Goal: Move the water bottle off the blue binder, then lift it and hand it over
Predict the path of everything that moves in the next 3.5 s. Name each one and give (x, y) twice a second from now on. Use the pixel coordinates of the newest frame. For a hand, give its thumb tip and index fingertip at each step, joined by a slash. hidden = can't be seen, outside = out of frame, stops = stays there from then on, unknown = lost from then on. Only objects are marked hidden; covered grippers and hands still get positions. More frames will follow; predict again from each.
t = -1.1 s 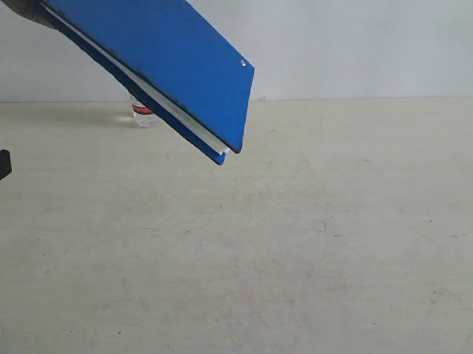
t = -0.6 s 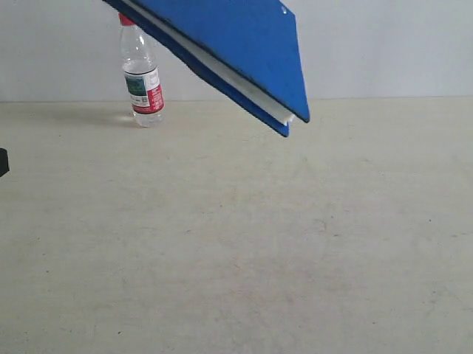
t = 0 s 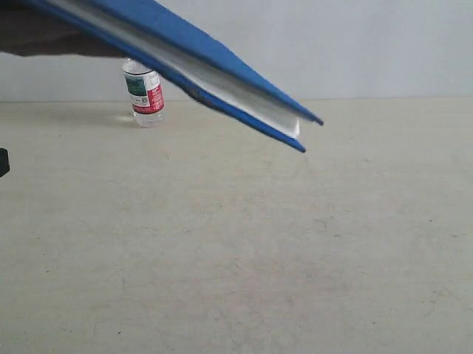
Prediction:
blue binder: (152, 41) hidden hidden hidden hidden (118, 0) (116, 57) (115, 103)
human hand: (67, 0)/(140, 53) outside outside outside outside outside outside (34, 28)/(100, 111)

